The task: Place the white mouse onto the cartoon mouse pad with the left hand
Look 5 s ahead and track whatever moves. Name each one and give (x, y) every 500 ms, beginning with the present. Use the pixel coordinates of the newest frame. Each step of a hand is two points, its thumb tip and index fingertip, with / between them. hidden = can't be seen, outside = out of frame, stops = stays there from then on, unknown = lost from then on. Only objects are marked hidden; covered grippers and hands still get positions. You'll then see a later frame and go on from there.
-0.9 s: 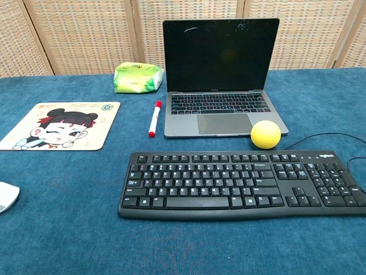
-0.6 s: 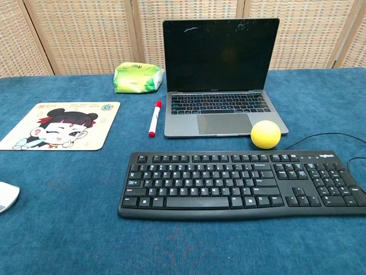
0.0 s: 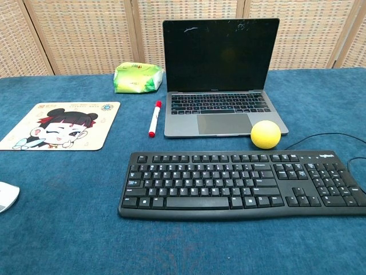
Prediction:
white computer mouse: (1, 198) (1, 198) (5, 187) (12, 179) (21, 176) (21, 176) (21, 176) (21, 176) (16, 163) (16, 156) (14, 164)
left five-fingered robot hand: outside outside outside (2, 167)/(14, 112) (37, 154)/(50, 101) (64, 144)/(79, 81) (43, 182)/(61, 116) (36, 185)/(47, 125) (17, 174)/(22, 120) (18, 169)/(24, 120) (23, 170)/(26, 144)

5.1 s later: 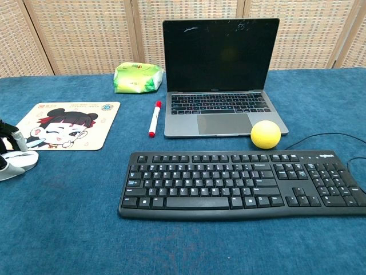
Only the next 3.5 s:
white computer mouse: (13, 166) (9, 132) (22, 112) (46, 121) (59, 125) stops
left five-fingered robot hand: (24, 171)/(26, 150) (21, 133)/(17, 119) (39, 109)/(27, 99) (62, 117)/(49, 108) (75, 119)/(58, 106) (75, 100)/(50, 72) (71, 81)/(49, 49) outside

